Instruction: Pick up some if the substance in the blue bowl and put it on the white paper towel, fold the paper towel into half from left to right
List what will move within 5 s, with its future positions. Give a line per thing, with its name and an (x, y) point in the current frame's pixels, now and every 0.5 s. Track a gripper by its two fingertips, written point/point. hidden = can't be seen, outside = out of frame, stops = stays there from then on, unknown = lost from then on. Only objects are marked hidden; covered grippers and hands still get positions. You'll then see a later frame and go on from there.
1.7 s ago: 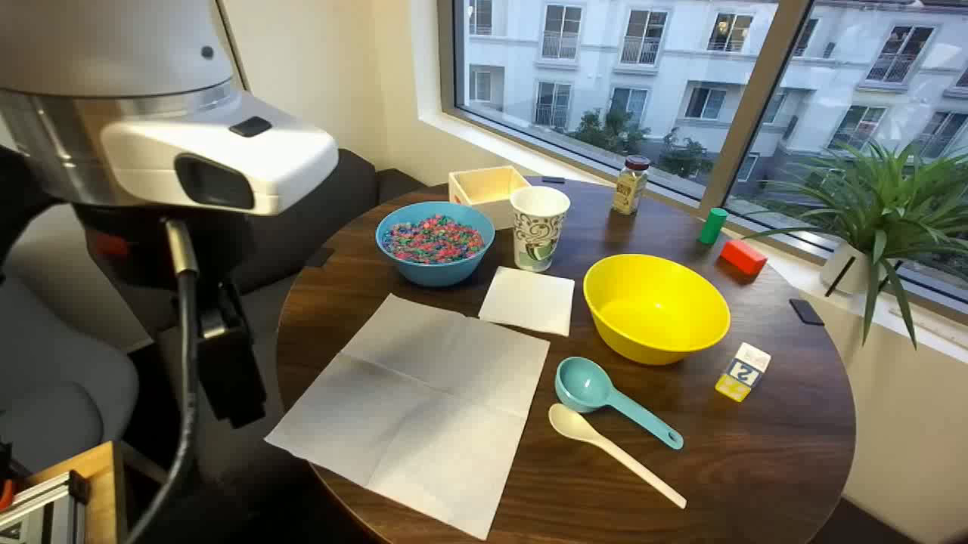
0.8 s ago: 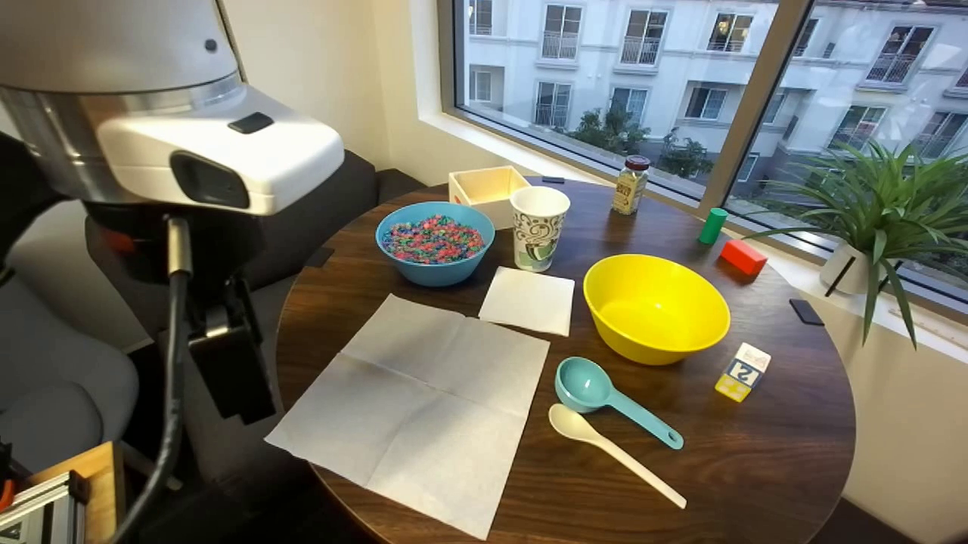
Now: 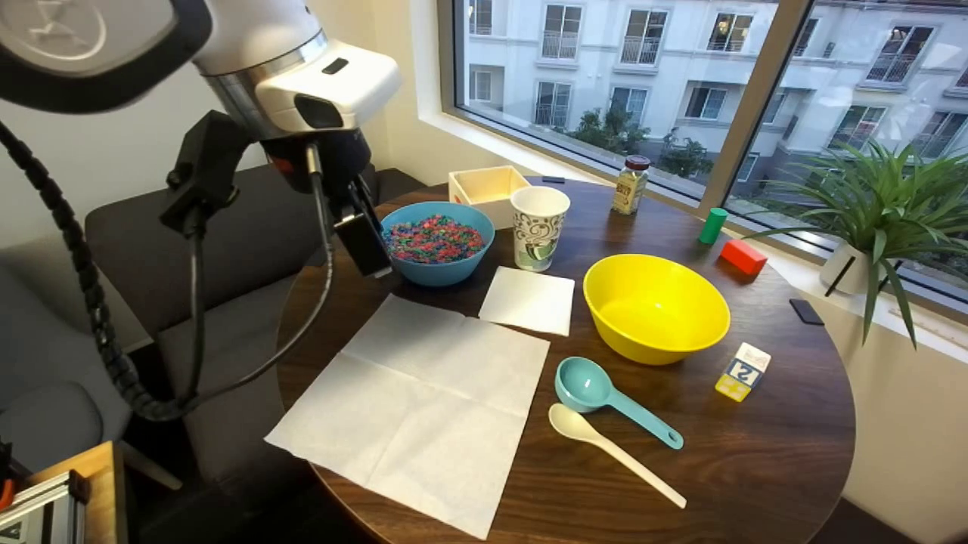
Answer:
gripper: (393, 284)/(376, 238) (404, 261)/(384, 222) (406, 259)/(386, 221) (419, 252)/(396, 217) (430, 249)/(405, 217) (435, 257)/(409, 227) (443, 261)/(418, 231) (446, 268)/(421, 237) (444, 268)/(428, 247) (439, 257)/(436, 254) (439, 253)/(437, 250)

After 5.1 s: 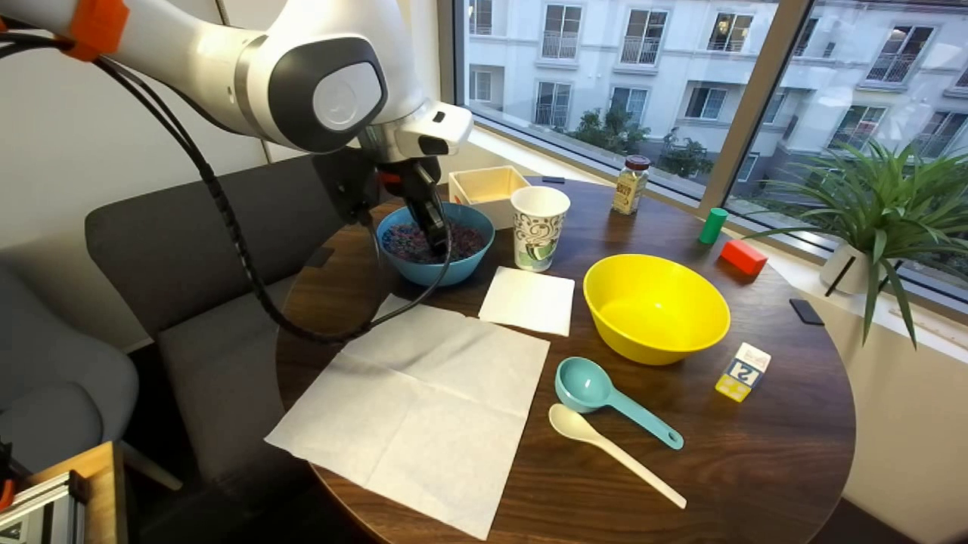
pinch of colorful pebbles: (436, 248) (440, 238) (436, 218) (407, 229) (399, 264) (407, 287) (418, 308) (423, 330) (421, 353) (421, 372) (422, 381)
gripper: (440, 252)/(437, 249) (444, 242)/(441, 239) (442, 225)/(440, 221) (414, 234)/(412, 231) (402, 270)/(400, 266) (407, 294)/(404, 289) (420, 310)/(418, 305) (426, 333)/(423, 327) (424, 358)/(422, 352) (425, 377)/(423, 370) (427, 386)/(424, 376)

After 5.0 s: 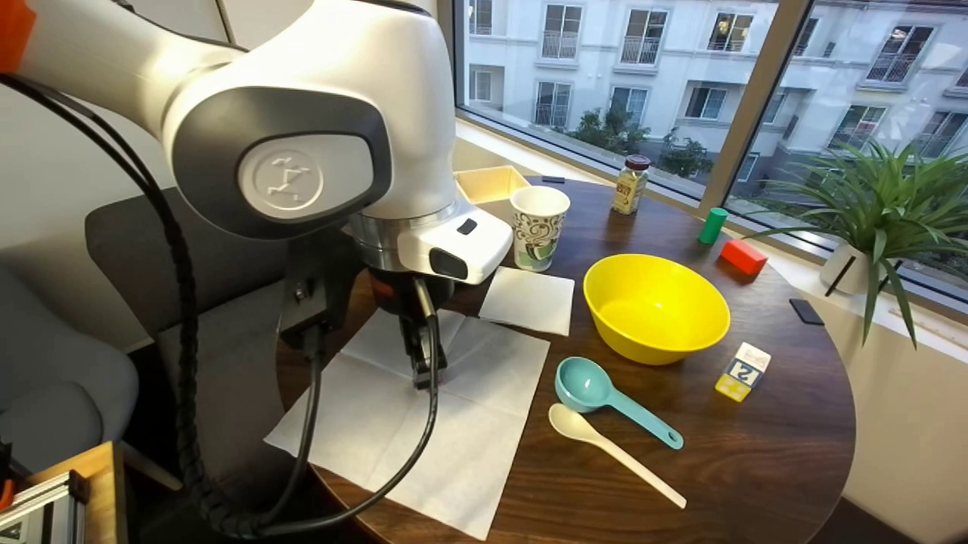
gripper: (427, 386)/(424, 376) (434, 398)/(421, 355) (429, 375)/(405, 326) (379, 362)/(351, 320) (368, 367)/(332, 331) (361, 367)/(322, 332) (318, 375)/(272, 347) (313, 376)/(258, 357) (356, 354)/(302, 341) (371, 354)/(320, 341) (371, 362)/(331, 351)

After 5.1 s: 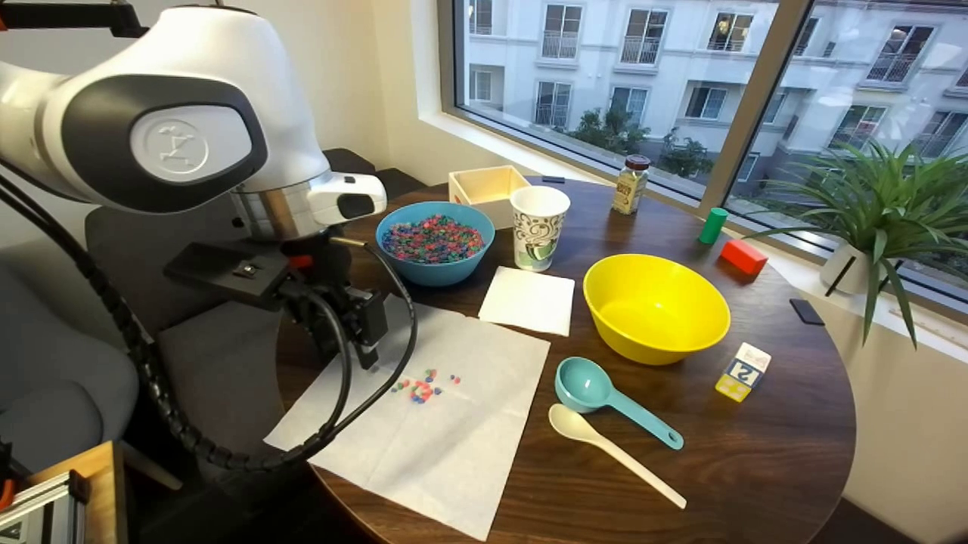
large white paper towel: (420, 408) (430, 412) (438, 415) (440, 417) stops
pinch of colorful pebbles: (422, 387) (432, 393) (439, 396) (441, 396) (443, 396) (445, 398) (454, 399) stops
gripper: (371, 363)/(332, 352) (361, 361)/(346, 356) (355, 361)/(353, 360) (355, 360)/(354, 360) (358, 355)/(357, 355) (363, 345)/(362, 345) (380, 328)/(380, 328) (379, 302)/(379, 302) (382, 327)/(360, 319) (398, 352)/(346, 333) (401, 366)/(357, 350)

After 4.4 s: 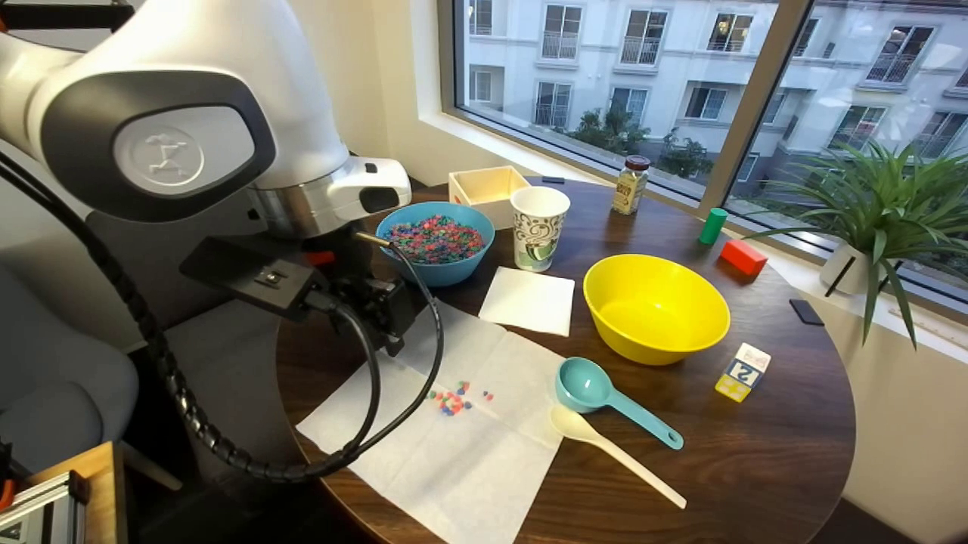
large white paper towel: (446, 420) (446, 420) (446, 420) (446, 420) (446, 420) (446, 419) (446, 418) (446, 417) (446, 417) (443, 414) (427, 401)
pinch of colorful pebbles: (454, 399) (454, 399) (454, 399) (454, 399) (454, 399) (454, 398) (454, 397) (454, 397) (454, 397) (450, 395) (433, 383)
gripper: (395, 349)/(349, 333) (401, 364)/(352, 346) (396, 369)/(371, 359) (403, 368)/(371, 355) (406, 366)/(373, 353) (410, 365)/(379, 353) (412, 363)/(380, 351) (414, 357)/(381, 345) (407, 355)/(388, 348) (397, 351)/(396, 351) (380, 330)/(380, 330)

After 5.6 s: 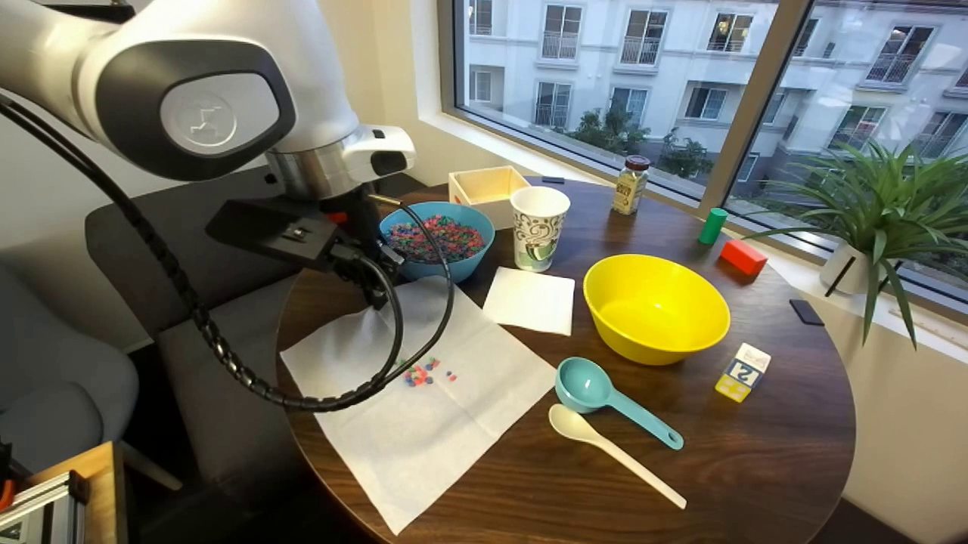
large white paper towel: (416, 390) (415, 390) (419, 391) (428, 395) (431, 373) (420, 341) (420, 338) (423, 349) (424, 356) (425, 363) (417, 372)
pinch of colorful pebbles: (422, 375) (424, 376) (429, 383) (438, 388) (438, 371) (423, 344) (420, 341) (421, 346) (420, 346) (418, 346) (410, 351)
gripper: (380, 306)/(380, 306) (382, 301)/(381, 301) (389, 301)/(388, 301) (410, 307)/(409, 306) (418, 288)/(418, 287) (404, 267)/(404, 266) (421, 274)/(420, 274) (428, 295)/(428, 295) (434, 314)/(433, 313) (439, 326)/(439, 326) (434, 345)/(434, 344)

